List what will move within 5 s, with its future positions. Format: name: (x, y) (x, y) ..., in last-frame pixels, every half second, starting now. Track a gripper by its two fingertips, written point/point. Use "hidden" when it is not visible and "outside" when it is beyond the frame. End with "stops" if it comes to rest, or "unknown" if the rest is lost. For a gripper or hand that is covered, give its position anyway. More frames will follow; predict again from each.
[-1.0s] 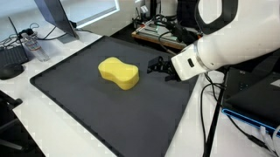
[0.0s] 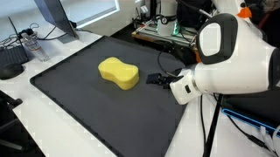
gripper: (147, 81)/(163, 87) (140, 79)/(157, 84) (136, 66)/(154, 73) (128, 53)/(145, 60) (123, 43)/(135, 50) (121, 44)/(133, 51) (116, 47)/(124, 53) (120, 50)/(125, 54) (120, 49)/(122, 50) (121, 46)/(121, 45) (121, 44)/(121, 43)

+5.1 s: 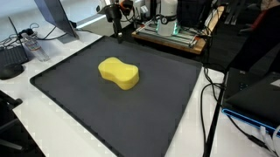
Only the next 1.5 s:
gripper: (121, 43)/(122, 42) (115, 37)/(121, 37) (108, 30)/(119, 32) (109, 22)/(124, 25)

